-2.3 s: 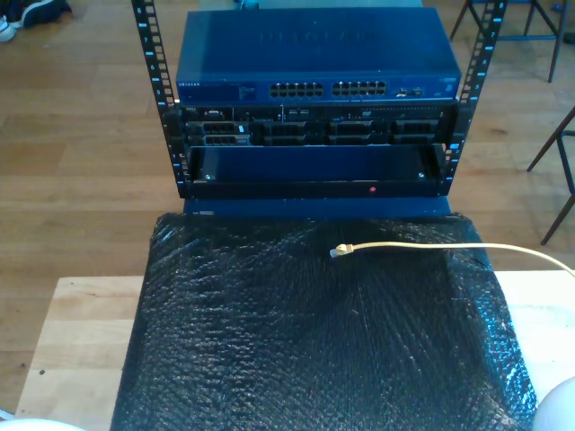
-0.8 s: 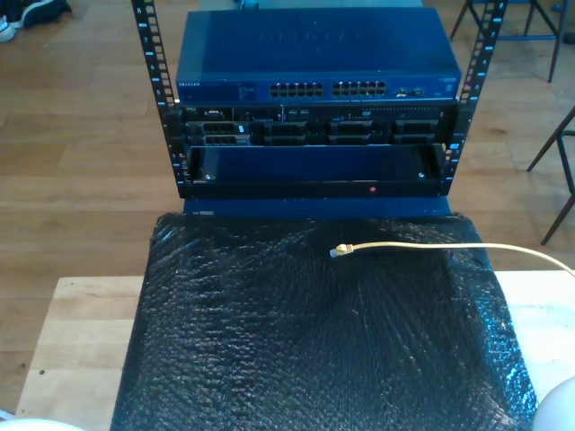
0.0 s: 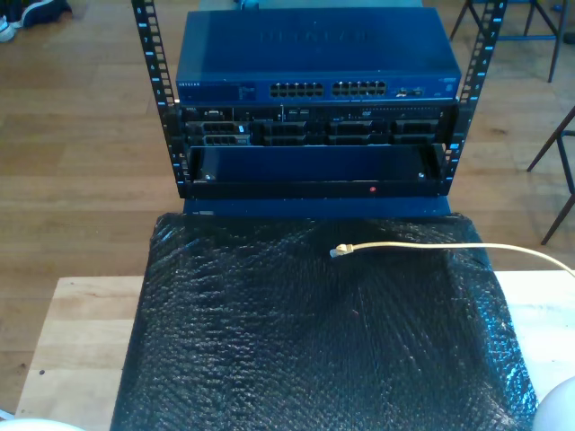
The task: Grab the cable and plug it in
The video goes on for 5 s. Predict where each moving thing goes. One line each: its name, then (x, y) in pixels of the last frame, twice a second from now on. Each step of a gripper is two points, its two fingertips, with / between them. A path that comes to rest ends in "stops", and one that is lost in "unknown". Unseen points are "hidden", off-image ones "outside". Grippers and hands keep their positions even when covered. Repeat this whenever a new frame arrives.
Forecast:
robot's left gripper: outside outside outside outside outside (19, 411)/outside (34, 374)/outside (77, 359)/(41, 423) (120, 342)/(92, 399) (137, 331)/(112, 387) (153, 321)/(134, 375)
robot's right gripper: outside outside outside outside outside outside outside outside outside (541, 163)/(531, 115) (457, 176)/(447, 131)

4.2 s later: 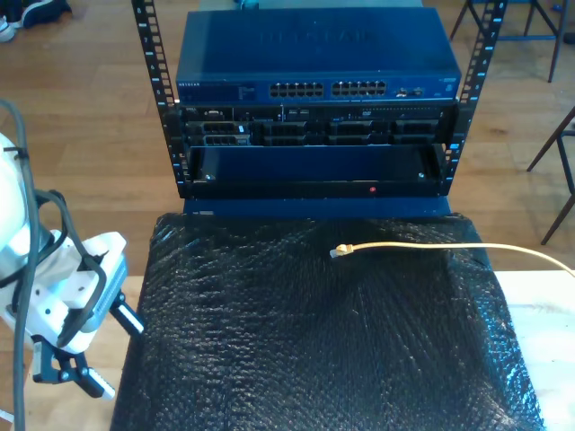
robot's left gripper: (133, 333)/(107, 389) (143, 326)/(121, 382) (154, 324)/(135, 378) (153, 324)/(136, 377) (154, 326)/(136, 378) (154, 328)/(136, 380) stops
robot's right gripper: outside (507, 162)/(497, 114) (438, 184)/(429, 140) (392, 214)/(382, 171) (364, 234)/(352, 193) (356, 255)/(344, 214) (357, 255)/(345, 215) (363, 255)/(352, 217) (363, 259)/(353, 221) (366, 262)/(355, 224) (361, 257)/(352, 227)

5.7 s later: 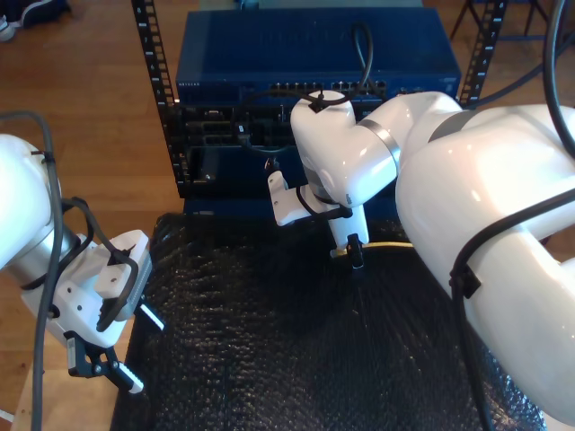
yellow ethernet cable: (453, 246) (453, 246) (453, 246) (453, 246) (453, 246) (453, 246) (453, 249) (453, 251) (455, 263) (461, 279) (473, 283)
robot's left gripper: (155, 331)/(137, 383) (155, 331)/(137, 383) (155, 331)/(137, 383) (155, 331)/(137, 383) (155, 331)/(137, 383) (155, 331)/(137, 383) (155, 331)/(137, 383) (154, 329)/(136, 381) (168, 312)/(151, 365) (187, 292)/(173, 344) (204, 269)/(195, 321)
robot's right gripper: (366, 259)/(359, 235) (365, 254)/(359, 234) (372, 247)/(368, 230) (363, 252)/(358, 234) (363, 252)/(359, 239) (363, 250)/(360, 240) (361, 248)/(360, 242) (360, 241)/(359, 234) (369, 253)/(368, 246) (379, 267)/(378, 259) (389, 254)/(388, 245)

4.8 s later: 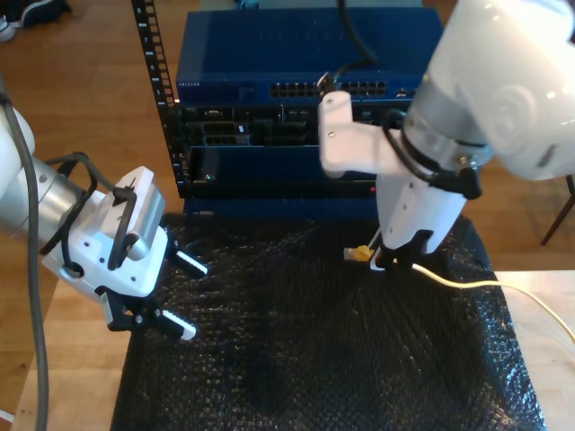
yellow ethernet cable: (467, 286) (481, 278) (482, 273) (482, 272) (479, 270) (477, 268) (476, 267) (473, 265) (470, 261) (468, 260) (465, 260)
robot's left gripper: (198, 278)/(187, 330) (218, 258)/(209, 310) (274, 233)/(266, 286) (285, 195)/(281, 249) (294, 178)/(290, 232) (299, 175)/(293, 231) (327, 183)/(318, 241) (331, 186)/(323, 244) (325, 168)/(322, 228) (321, 172)/(320, 231) (321, 174)/(320, 228)
robot's right gripper: (387, 261)/(386, 252) (389, 248)/(388, 239) (390, 233)/(390, 224) (383, 229)/(383, 220) (378, 229)/(378, 220) (376, 226)/(376, 217) (374, 225)/(374, 216) (372, 215)/(372, 206) (368, 207)/(369, 198) (364, 206)/(364, 197) (355, 209)/(356, 200)

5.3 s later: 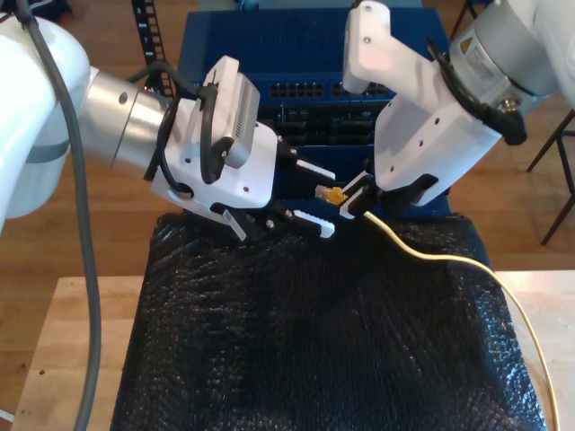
robot's left gripper: (322, 183)/(321, 227) (323, 189)/(322, 225) (324, 193)/(324, 220) (327, 196)/(327, 214) (323, 194)/(324, 212) (323, 191)/(324, 209) (324, 188)/(325, 207) (325, 191)/(326, 204) stops

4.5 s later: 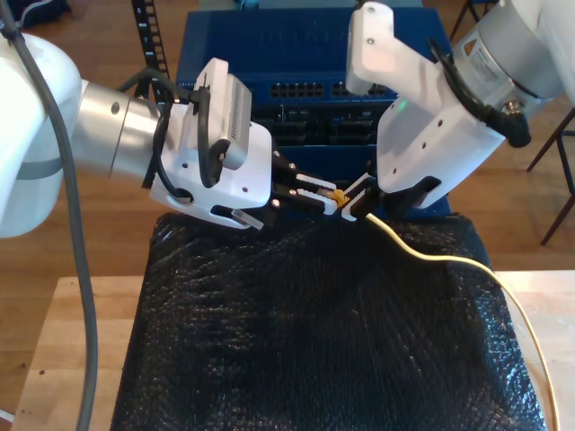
yellow ethernet cable: (464, 260) (463, 258) (462, 256) (461, 253) (460, 250) (458, 247) (455, 253) (454, 258) (452, 255) stops
robot's left gripper: (326, 196)/(327, 203) (325, 194)/(325, 202) (325, 192)/(325, 200) (322, 177)/(323, 183) (316, 171)/(317, 176) (315, 167)/(315, 171) (318, 169)/(316, 171) (316, 180)/(313, 182) (313, 177)/(309, 179) (309, 173)/(304, 174) (306, 171)/(299, 172)
robot's right gripper: (357, 211)/(357, 203) (357, 213)/(358, 201) (365, 214)/(365, 170) (376, 215)/(364, 144) (394, 205)/(375, 124) (407, 194)/(393, 106) (406, 200)/(391, 115) (403, 196)/(390, 98) (360, 201)/(345, 102) (353, 211)/(336, 112) (332, 218)/(314, 118)

